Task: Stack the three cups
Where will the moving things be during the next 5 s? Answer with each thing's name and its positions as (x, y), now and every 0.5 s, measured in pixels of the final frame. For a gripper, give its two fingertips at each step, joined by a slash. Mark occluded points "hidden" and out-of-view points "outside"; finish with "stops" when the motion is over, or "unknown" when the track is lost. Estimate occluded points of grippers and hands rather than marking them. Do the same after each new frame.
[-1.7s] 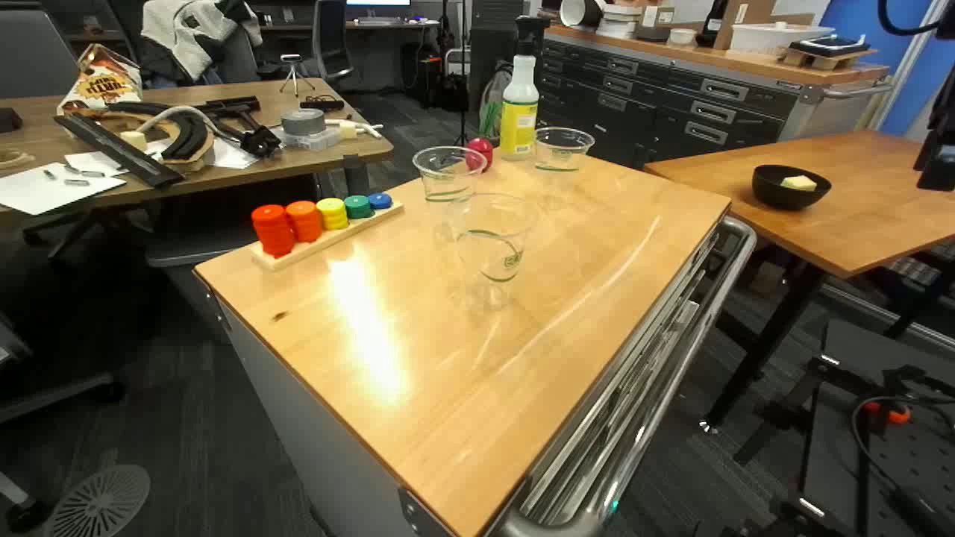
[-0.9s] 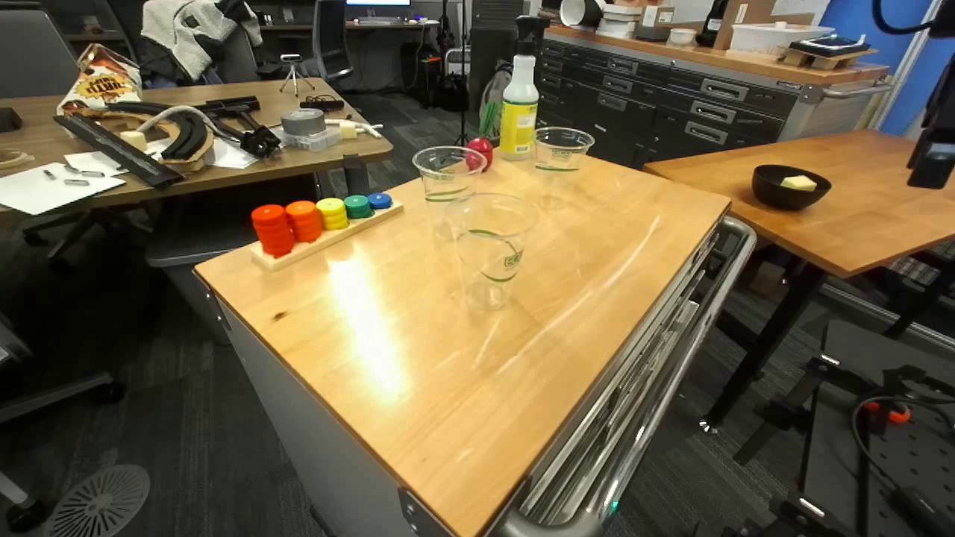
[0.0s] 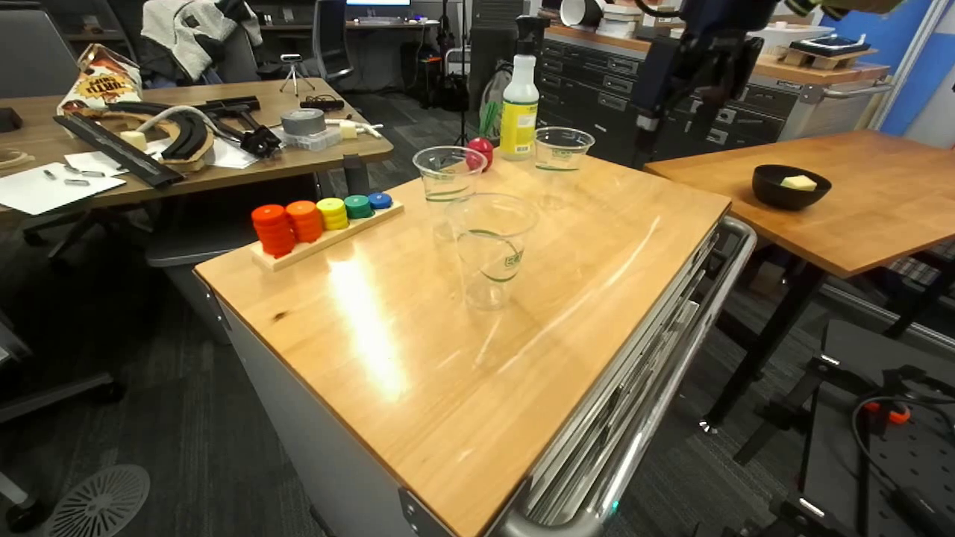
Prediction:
clear plastic cup: (491, 249) (491, 249) (491, 249) (494, 249) (501, 247) (508, 243) (510, 202) (487, 134) (446, 105) (433, 108) (434, 101)
gripper: (691, 142)/(644, 155) (628, 139)/(569, 147) (584, 175)/(523, 186) (562, 192)/(499, 206) (559, 231)/(514, 244) (540, 246)/(531, 248) (543, 218)/(539, 219) (521, 126)/(517, 126) (475, 116)/(471, 116) (457, 109)/(453, 108) (466, 110)/(462, 110)

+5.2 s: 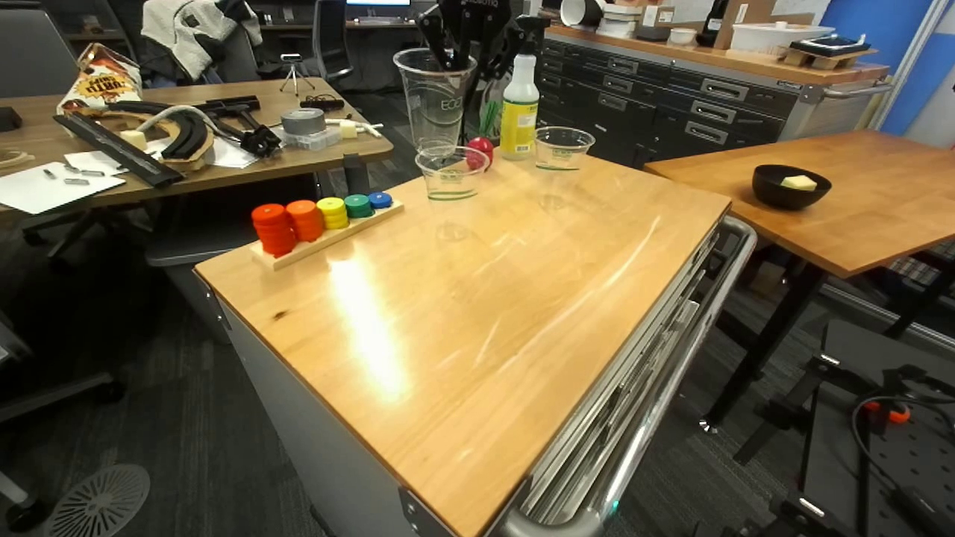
clear plastic cup: (436, 104) (434, 81) (455, 91) (459, 122) (457, 169) (455, 189) stops
gripper: (465, 110)/(461, 110) (462, 91)/(458, 91) (486, 96)/(482, 96) (490, 131)/(486, 131) (491, 133)/(471, 134) (508, 121)/(453, 122) (554, 73)/(497, 77) (631, 77)/(578, 81) (642, 119)/(592, 122) (624, 136)/(574, 137) (612, 145)/(565, 146)

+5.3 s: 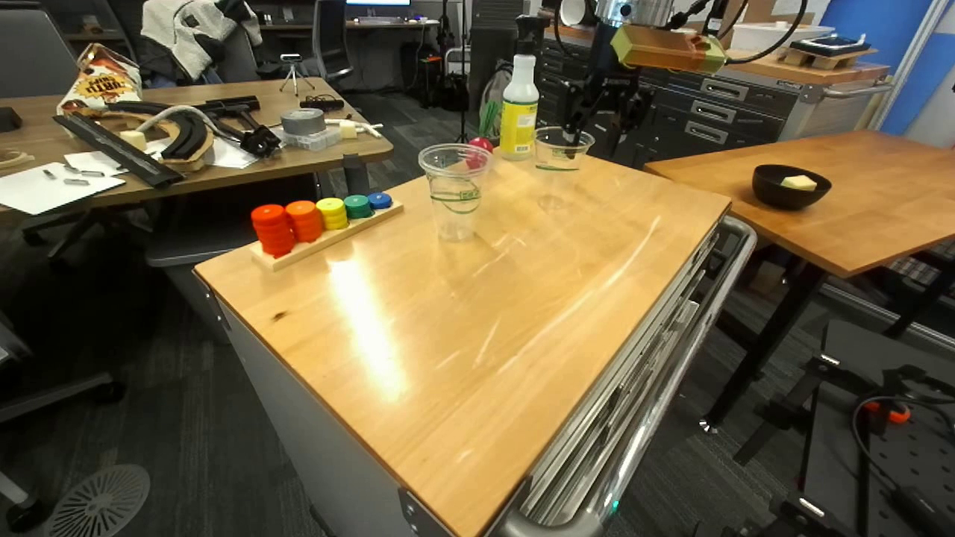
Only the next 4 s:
clear plastic cup: (560, 167) (561, 168) (555, 153) (521, 107) (476, 73) (467, 95) (468, 121) (461, 162) (459, 183)
gripper: (606, 157)/(570, 158) (591, 163)/(583, 163) (587, 154)/(584, 154) (554, 91)/(551, 90) (510, 62)/(506, 61) (505, 87)/(501, 86) (504, 115)/(500, 114) (508, 125)/(493, 124) (520, 114)/(467, 107)

